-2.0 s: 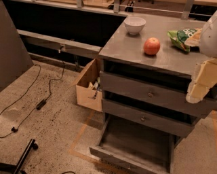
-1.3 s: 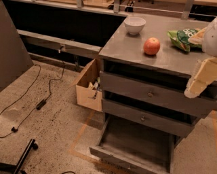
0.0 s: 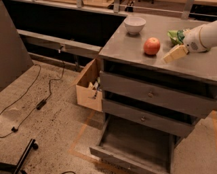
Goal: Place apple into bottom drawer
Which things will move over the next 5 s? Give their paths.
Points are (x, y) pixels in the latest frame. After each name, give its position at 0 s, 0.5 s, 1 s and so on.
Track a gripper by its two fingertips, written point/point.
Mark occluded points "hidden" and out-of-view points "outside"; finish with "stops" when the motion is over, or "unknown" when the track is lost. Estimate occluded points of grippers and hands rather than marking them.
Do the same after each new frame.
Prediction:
red apple: (152, 46) (152, 46) (152, 46) (152, 46) (152, 46) (152, 46) (152, 46) (153, 47) (155, 52) (157, 63) (159, 74)
robot gripper: (163, 62)/(183, 33) (161, 63)/(182, 36) (154, 64)/(176, 40) (147, 63)/(170, 42) (142, 59)/(166, 39) (142, 56)/(163, 38) (144, 52)/(157, 40) (144, 53)/(158, 41) (146, 59)/(159, 45) (149, 72)/(161, 55) (152, 84)/(162, 65)

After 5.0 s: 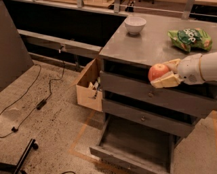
red apple: (159, 74) (152, 92) (145, 110) (141, 123) (141, 123) (140, 127) (136, 137) (133, 142) (130, 144) (128, 144) (128, 144)
robot gripper: (152, 84)/(162, 65) (146, 102)/(154, 83) (140, 120)/(146, 101) (136, 132)/(142, 114) (136, 132)/(142, 115) (135, 135)/(141, 119) (131, 144)/(137, 129) (129, 149)/(134, 134) (126, 151)/(132, 138) (124, 151)/(130, 138) (124, 150)/(130, 138)

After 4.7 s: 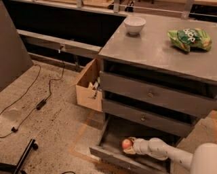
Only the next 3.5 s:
red apple: (127, 144) (128, 144) (129, 144) (132, 149) (137, 154) stops
robot gripper: (124, 151)/(129, 138) (124, 150)/(130, 138) (125, 150)/(131, 138) (126, 154)/(136, 134) (127, 155)/(141, 133) (132, 151)/(147, 132) (141, 146)/(150, 136) (147, 144)/(151, 140)

